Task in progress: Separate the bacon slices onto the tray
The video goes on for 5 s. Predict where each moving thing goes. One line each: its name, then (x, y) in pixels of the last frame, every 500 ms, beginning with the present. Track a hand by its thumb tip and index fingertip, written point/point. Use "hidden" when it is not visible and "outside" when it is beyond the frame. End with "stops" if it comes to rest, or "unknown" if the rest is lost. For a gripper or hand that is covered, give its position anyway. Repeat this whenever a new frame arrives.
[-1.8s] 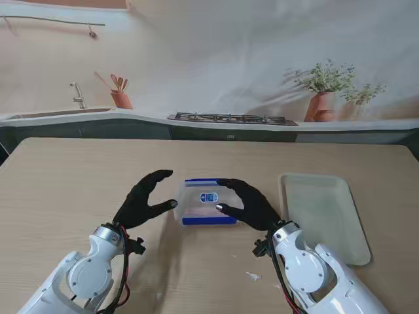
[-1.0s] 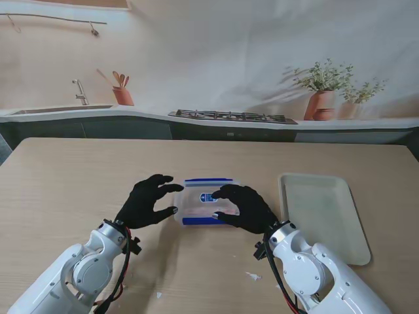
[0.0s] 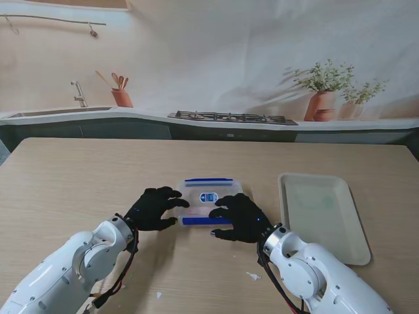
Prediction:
right robot hand: (211, 233)/(209, 215) (211, 235)/(208, 215) (209, 233)/(208, 215) (208, 232)/(206, 217) (206, 232)/(206, 217) (205, 238)/(211, 228) (205, 238)/(209, 229) (204, 216)/(203, 202) (206, 199)/(202, 183) (208, 197)/(206, 184) (207, 196)/(206, 181)

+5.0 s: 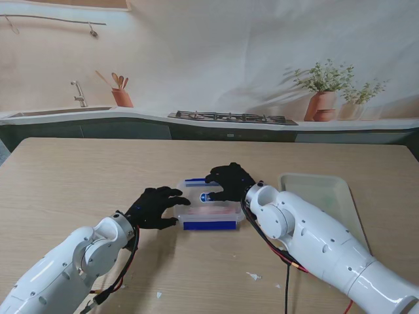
left robot hand: (177, 220)/(190, 203) (177, 220)/(190, 203) (177, 220)/(190, 203) (177, 220)/(190, 203) (177, 220)/(190, 203) (181, 215)/(190, 191) (176, 200)/(169, 187) (180, 196)/(171, 192) (181, 199)/(174, 197) stops
right robot hand: (207, 196)/(206, 181) (207, 194)/(206, 180) (208, 193)/(206, 179) (209, 192)/(208, 176) (209, 188)/(208, 171) (209, 184)/(207, 166) (221, 187)/(230, 179) (236, 188)/(250, 186) (239, 196)/(252, 194) (234, 197)/(247, 195) (232, 197)/(245, 194)

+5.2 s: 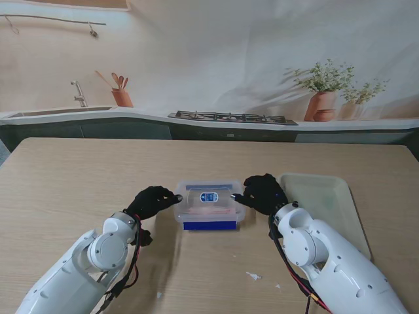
right robot hand: (232, 196)/(245, 194) (232, 194)/(244, 192) (230, 193)/(243, 191) (229, 192)/(243, 190) (228, 191)/(243, 190) (228, 191)/(243, 189) (226, 189)/(239, 188) (228, 186)/(238, 186) (235, 187)/(247, 187) (234, 190)/(247, 191) (233, 185)/(246, 187)

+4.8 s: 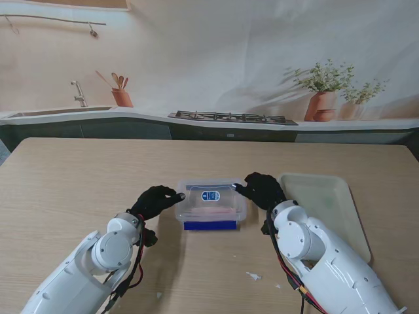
clear plastic lid with blue label: (211, 198) (210, 198) (206, 198) (203, 198) (202, 199) (202, 200) (202, 200) (201, 200) (198, 200) (195, 200) (194, 201)
left robot hand: (184, 196)/(176, 196) (183, 196)/(175, 196) (180, 195)/(172, 194) (177, 195)/(169, 194) (174, 196)/(167, 195) (173, 197)/(166, 195) (169, 195)/(159, 194) (170, 193)/(160, 193) (174, 192)/(163, 194) (174, 194)/(163, 195) (172, 195)/(161, 197)
right robot hand: (233, 186)/(246, 188) (232, 183)/(245, 186) (228, 186)/(242, 187) (226, 189)/(239, 189) (228, 191)/(239, 191) (232, 191)/(242, 191) (232, 191)/(242, 191) (229, 193)/(239, 193) (225, 196)/(235, 195) (221, 198)/(232, 195) (220, 199)/(231, 196)

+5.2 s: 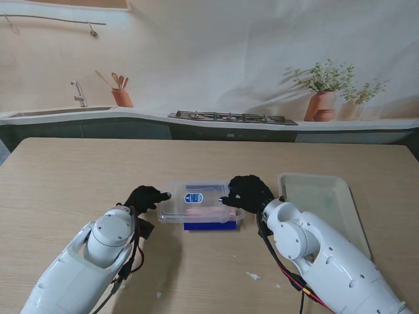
clear plastic lid with blue label: (194, 201) (192, 199) (192, 194) (185, 190) (176, 185) (168, 181) (156, 184) (144, 188) (135, 191) (137, 196) (137, 199)
left robot hand: (170, 195)/(160, 198) (169, 195)/(159, 199) (168, 189)/(162, 196) (162, 182)/(159, 189) (154, 175)/(154, 182) (147, 167)/(149, 175) (135, 171)/(138, 178) (123, 175)/(126, 182) (114, 180)/(117, 188) (115, 192)/(116, 199) (115, 198)/(111, 204)
right robot hand: (219, 200)/(230, 196) (218, 200)/(229, 198) (222, 195)/(230, 192) (225, 192)/(235, 190) stops

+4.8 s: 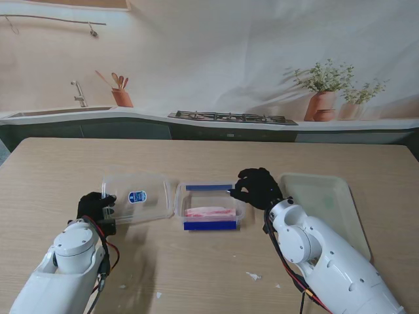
clear plastic lid with blue label: (137, 198) (136, 201) (138, 204) stops
left robot hand: (115, 198)/(113, 205) (114, 200)/(106, 204) (122, 194)/(107, 182) (143, 192)/(132, 163) (175, 208)/(173, 174) (184, 217)/(184, 184) (186, 219)/(186, 186) (187, 216)/(187, 184) (188, 213)/(187, 182) stops
right robot hand: (228, 190)/(238, 188) (228, 190)/(238, 188) (228, 190)/(238, 188) (229, 189)/(238, 187) (231, 189)/(240, 187) (231, 189)/(239, 187) (231, 189)/(239, 187) (232, 189)/(238, 186) (232, 188)/(237, 185) (217, 183)/(219, 180) (203, 185)/(204, 182)

